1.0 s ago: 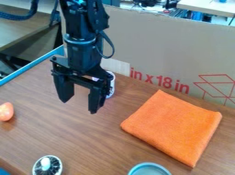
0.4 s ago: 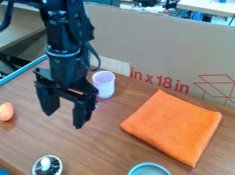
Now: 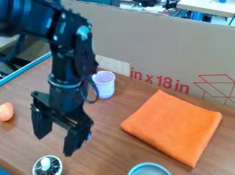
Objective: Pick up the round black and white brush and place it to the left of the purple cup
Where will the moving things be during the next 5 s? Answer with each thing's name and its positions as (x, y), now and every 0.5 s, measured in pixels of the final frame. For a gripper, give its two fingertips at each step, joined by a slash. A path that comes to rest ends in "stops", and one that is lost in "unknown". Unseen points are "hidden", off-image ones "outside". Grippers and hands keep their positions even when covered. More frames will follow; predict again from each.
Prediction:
round black and white brush: (47, 167) (47, 167) (47, 167) (46, 166) (43, 167) (55, 125) (55, 87) (58, 87) (62, 87) (64, 89) (65, 91)
black robot gripper: (40, 138)/(67, 155) (19, 157)/(47, 174) (21, 159)/(46, 174) (30, 164)/(47, 174) (35, 170)/(42, 174) (47, 126)/(54, 130) (49, 87)/(55, 90) (53, 88)/(59, 90) (57, 88)/(63, 90) (57, 84)/(70, 86) (55, 81)/(75, 83)

